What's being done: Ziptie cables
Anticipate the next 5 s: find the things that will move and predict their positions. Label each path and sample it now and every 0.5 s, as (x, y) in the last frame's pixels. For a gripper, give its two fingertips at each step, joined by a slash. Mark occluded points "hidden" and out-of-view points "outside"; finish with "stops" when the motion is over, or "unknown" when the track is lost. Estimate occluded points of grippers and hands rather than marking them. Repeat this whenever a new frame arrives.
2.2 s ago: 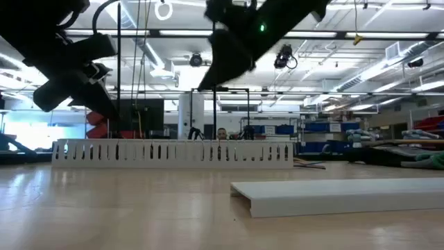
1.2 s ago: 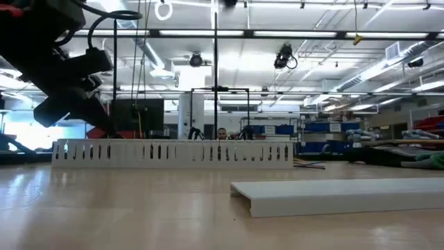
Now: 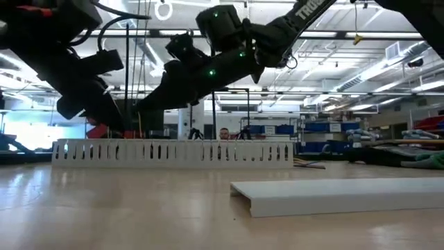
black zip tie: (126, 91) (128, 91) (130, 91) (131, 92) (132, 93) (132, 93) (137, 99) stops
black zip tie: (213, 90) (212, 94) (212, 97) (212, 100) (212, 101) stops
left gripper: (121, 134)/(125, 131) (124, 134)/(127, 130) (126, 133)/(129, 130) (128, 133)/(131, 130) (128, 134)/(131, 131) (128, 134)/(131, 131) (130, 138)/(134, 135) (132, 139)/(135, 136) (134, 141)/(137, 138) stops
right gripper: (132, 109)/(134, 106) (126, 121)/(128, 117) (120, 133)/(122, 128) (116, 143)/(119, 138) (119, 148)/(124, 140) (120, 148)/(125, 140) (121, 147)/(125, 141) (120, 147)/(124, 141) (121, 148)/(125, 141) (125, 143)/(128, 137) (131, 135)/(131, 129)

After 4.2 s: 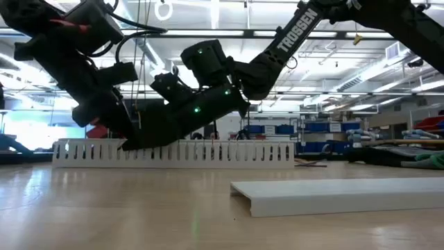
white slotted cable duct: (173, 153) (172, 153) (171, 153) (166, 153) (157, 153) (163, 153) stops
black zip tie: (136, 103) (137, 103) (138, 103) (138, 103) (137, 104) (144, 105) (148, 104) (146, 114) (144, 124) stops
bundle of colored cables: (196, 158) (193, 157) (191, 157) (186, 156) (177, 156) (182, 156) stops
left gripper: (135, 142)/(138, 139) (135, 141)/(138, 139) (135, 141)/(138, 139) (134, 141)/(138, 138) (134, 140)/(137, 138) (143, 134)/(146, 131) (144, 119)/(148, 116) (164, 100)/(167, 94) (185, 82)/(187, 72) (203, 109)/(209, 94) (212, 123)/(216, 109)
right gripper: (122, 148)/(126, 142) (127, 140)/(129, 134) (133, 131)/(132, 126) (136, 127)/(134, 122) (135, 128)/(134, 123) (147, 117)/(145, 113) (164, 94)/(162, 91) (196, 106)/(194, 103) (227, 118)/(225, 114) (230, 125)/(228, 123) (230, 129)/(228, 126)

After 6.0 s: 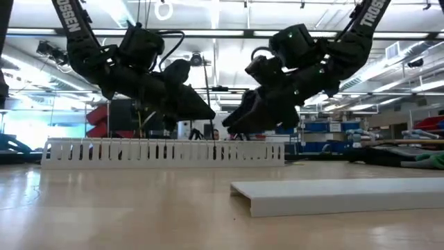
left gripper: (214, 118)/(216, 115) (212, 123)/(214, 119) (210, 126)/(213, 123) (209, 129)/(211, 126) (209, 131)/(211, 127) (209, 131)/(211, 127) (210, 132)/(213, 129) (215, 137)/(218, 133) (215, 139)/(218, 135) (210, 137)/(213, 133) (210, 136)/(213, 132)
right gripper: (228, 132)/(222, 124) (217, 146)/(212, 136) (217, 149)/(214, 138) (217, 153)/(215, 139) stops

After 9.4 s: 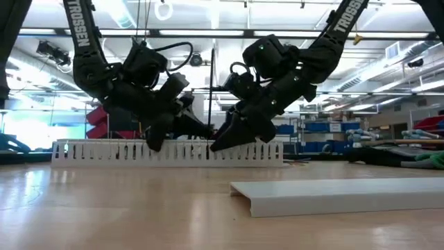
black zip tie: (210, 103) (210, 105) (210, 105) (208, 105) (207, 105) (207, 105) (204, 97) stops
left gripper: (212, 137)/(214, 133) (212, 140)/(214, 137) (210, 140)/(213, 137) (207, 140)/(210, 138) (207, 140)/(210, 138) (207, 140)/(210, 138) (205, 132)/(208, 129) stops
right gripper: (210, 150)/(212, 139) (210, 148)/(212, 140) (209, 147)/(211, 140) (208, 146)/(210, 139) (210, 146)/(211, 139) (219, 151)/(221, 139) (215, 122)/(213, 117) (215, 129)/(213, 124) (218, 142)/(215, 138) (224, 155)/(227, 139) (231, 161)/(235, 133)

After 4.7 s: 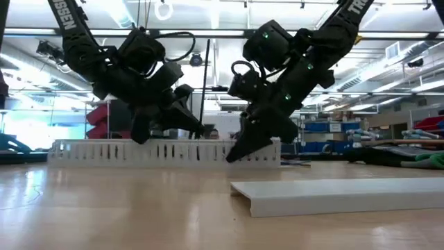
white slotted cable duct: (164, 153) (156, 154) (147, 154) (144, 154) (144, 154) (144, 154) (141, 155) (139, 155) (140, 155) (143, 155) (143, 155)
black zip tie: (140, 131) (133, 130) (126, 129) (123, 128) (123, 128) (123, 128) (117, 128) (111, 128) (112, 128) (117, 128) (118, 129)
bundle of colored cables: (184, 158) (177, 158) (169, 159) (166, 159) (166, 159) (168, 159) (165, 159) (162, 160) (163, 160) (166, 160) (167, 160)
right gripper: (228, 161)/(234, 138) (232, 162)/(236, 131) (237, 162)/(237, 124) (239, 162)/(237, 122) (238, 163)/(237, 122) (239, 164)/(236, 122) (238, 164)/(235, 121) stops

